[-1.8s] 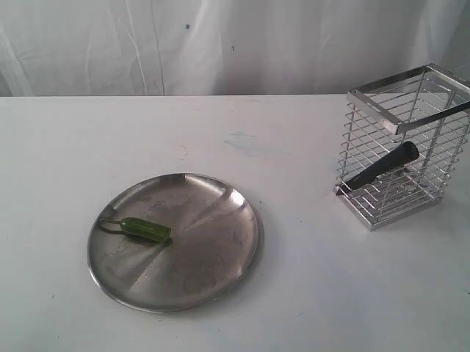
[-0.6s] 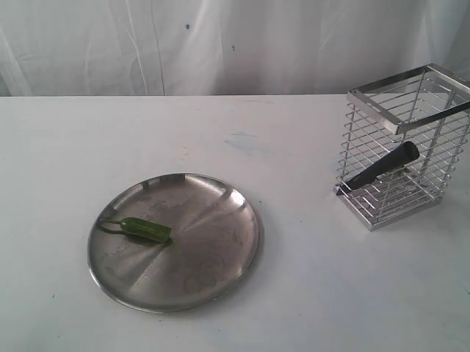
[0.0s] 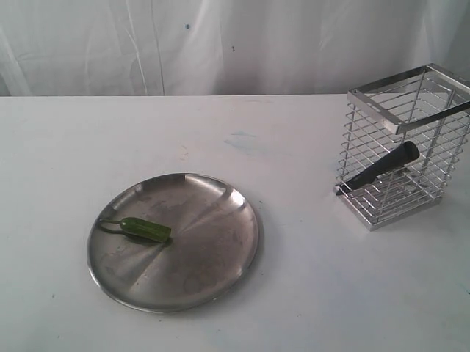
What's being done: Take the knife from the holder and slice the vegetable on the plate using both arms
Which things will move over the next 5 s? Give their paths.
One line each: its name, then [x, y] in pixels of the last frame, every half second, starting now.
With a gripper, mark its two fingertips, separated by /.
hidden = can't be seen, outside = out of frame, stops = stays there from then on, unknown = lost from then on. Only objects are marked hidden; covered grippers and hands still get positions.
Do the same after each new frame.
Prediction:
black knife: [382, 166] [382, 166] [382, 166] [382, 167] [384, 167] [394, 160] [402, 149] [352, 108] [311, 187] [301, 184] [248, 165]
robot's right gripper: outside [418, 192]/[468, 185] [375, 172]/[427, 168] [392, 166]/[410, 165] [396, 164]/[413, 162] [417, 150]/[435, 146] [462, 130]/outside [430, 65]/[445, 66] [352, 190]/[364, 184] [342, 176]/[354, 168] [266, 130]/[275, 127]

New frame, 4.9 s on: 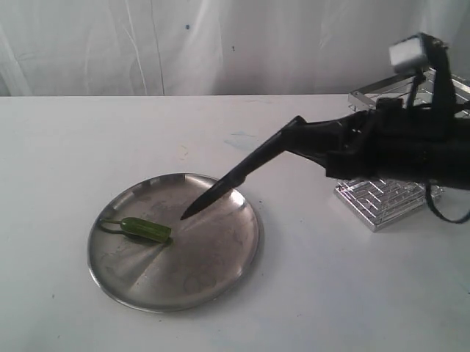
black knife: [248, 164] [247, 165] [247, 167] [253, 189] [242, 225] [214, 241] [201, 251] [196, 257] [195, 252] stops
green cucumber piece: [144, 230] [144, 230] [144, 230] [144, 230] [144, 230] [144, 230] [142, 234] [141, 240] stops
round steel plate: [174, 242] [174, 242] [174, 242] [174, 242] [174, 242] [173, 243] [172, 250] [172, 257] stops
robot's right gripper: [278, 136]/[287, 133] [243, 139]/[252, 134] [294, 103]/[305, 109] [297, 159]/[307, 169] [283, 204]/[293, 214] [253, 193]/[262, 201] [241, 226]/[253, 234] [266, 247]/[272, 248] [259, 243]/[269, 243] [253, 215]/[264, 215] [207, 212]/[222, 199]

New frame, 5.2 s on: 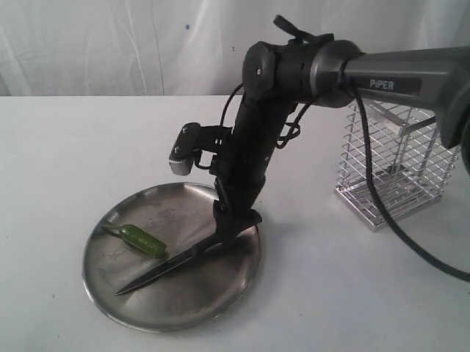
black knife: [195, 252] [195, 252] [198, 232] [220, 193] [220, 140] [246, 220] [239, 259] [234, 275] [235, 281] stops
green cucumber piece: [141, 240] [141, 240] [142, 214] [151, 212] [155, 210] stops
round steel plate: [172, 257] [172, 257] [175, 253] [181, 252] stops
robot's right gripper: [220, 242]/[224, 206] [224, 257]/[226, 221] [239, 246]/[238, 233] [258, 218]/[256, 206] [265, 152]/[268, 136] [265, 231]/[274, 213] [268, 302]/[283, 290] [248, 315]/[263, 304] [247, 314]/[266, 299] [267, 253]/[284, 250] [274, 297]/[294, 299]

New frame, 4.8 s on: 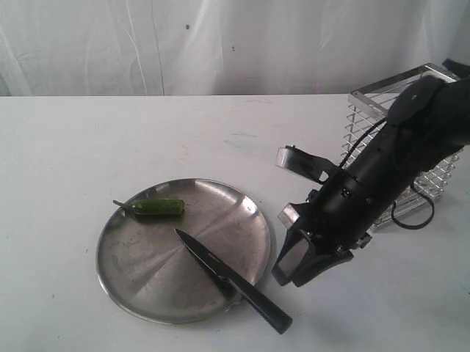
black knife: [235, 281] [235, 281] [235, 281] [235, 281] [235, 281] [234, 281] [229, 283] [231, 264] [239, 246] [253, 230] [252, 234]
robot's right gripper: [272, 283]/[287, 285] [276, 289]/[303, 288] [253, 296]/[279, 306] [257, 305]/[284, 313] [251, 309]/[277, 318] [240, 322]/[265, 331] [235, 327]/[253, 337] [239, 328]/[248, 333] [269, 286]/[279, 285] [305, 294]/[315, 287] [299, 308]/[308, 296]

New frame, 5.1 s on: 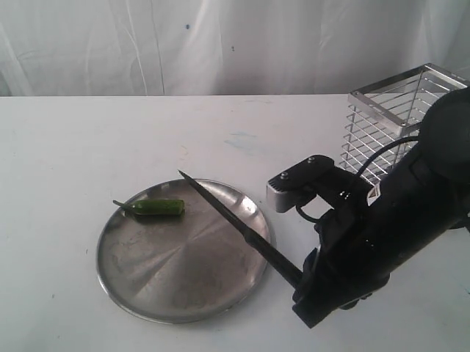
black knife: [250, 236] [250, 226] [247, 227] [249, 225] [257, 220] [262, 216] [256, 209] [253, 207] [249, 204] [242, 201] [238, 202]
green cucumber piece: [156, 208] [156, 208] [156, 208] [156, 208] [156, 208] [156, 208] [157, 206] [157, 200] [158, 195] stops
robot's left gripper: outside outside outside [53, 154]/[56, 155] [112, 190]/[115, 199] [127, 199]/[132, 243] [147, 180]/[155, 218] [156, 181]/[162, 203] [161, 182]/[170, 209] stops
robot's right gripper: [298, 308]/[308, 297] [289, 296]/[300, 287] [280, 314]/[292, 306] [281, 296]/[293, 288] [287, 285]/[299, 278] [288, 287]/[301, 280] [283, 275]/[295, 268] [302, 260]/[315, 256] [263, 257]/[275, 254] [262, 257]/[274, 254] [255, 261]/[266, 257]

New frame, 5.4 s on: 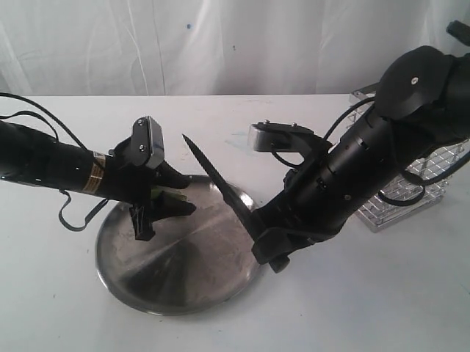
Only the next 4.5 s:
black knife: [236, 202] [236, 202] [236, 202] [236, 202] [236, 202] [236, 202] [236, 202] [235, 203] [229, 210] [201, 227]
green cucumber piece: [159, 198] [159, 199] [159, 198] [157, 197] [158, 192] [165, 186] [163, 233] stops
robot's left gripper: [192, 186]/[199, 212] [171, 184]/[181, 218] [157, 172]/[171, 205] [157, 188]/[165, 206] [159, 186]/[167, 202] [162, 199]/[173, 211] [160, 227]/[171, 244] [156, 218]/[171, 243] [120, 113]/[135, 130] [127, 146]/[129, 147]
robot's right gripper: [254, 260]/[266, 256] [255, 258]/[266, 254] [255, 258]/[266, 254] [255, 258]/[266, 254] [255, 258]/[266, 254] [255, 257]/[266, 254] [255, 257]/[266, 254] [255, 257]/[266, 254] [234, 272]/[248, 269] [187, 299]/[202, 298]

